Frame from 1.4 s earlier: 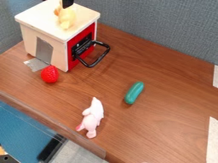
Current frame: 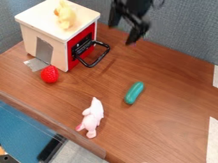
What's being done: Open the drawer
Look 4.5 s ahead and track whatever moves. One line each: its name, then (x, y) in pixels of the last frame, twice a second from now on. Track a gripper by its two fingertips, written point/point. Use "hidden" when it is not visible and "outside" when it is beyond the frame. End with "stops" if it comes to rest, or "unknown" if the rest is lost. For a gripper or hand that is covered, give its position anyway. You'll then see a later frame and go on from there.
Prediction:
wooden drawer with red front and black handle: (65, 40) (65, 40) (65, 40) (65, 40) (70, 42) (80, 47) (90, 51) (97, 54) (103, 56) (108, 58)
black robot gripper: (111, 27)/(127, 44) (102, 48)/(114, 67) (88, 59)/(99, 76) (86, 65)/(92, 72) (92, 68)/(97, 74) (105, 73)/(110, 80) (118, 74)/(124, 82) (126, 73)/(136, 85) (135, 72)/(148, 87) (142, 71)/(157, 90)

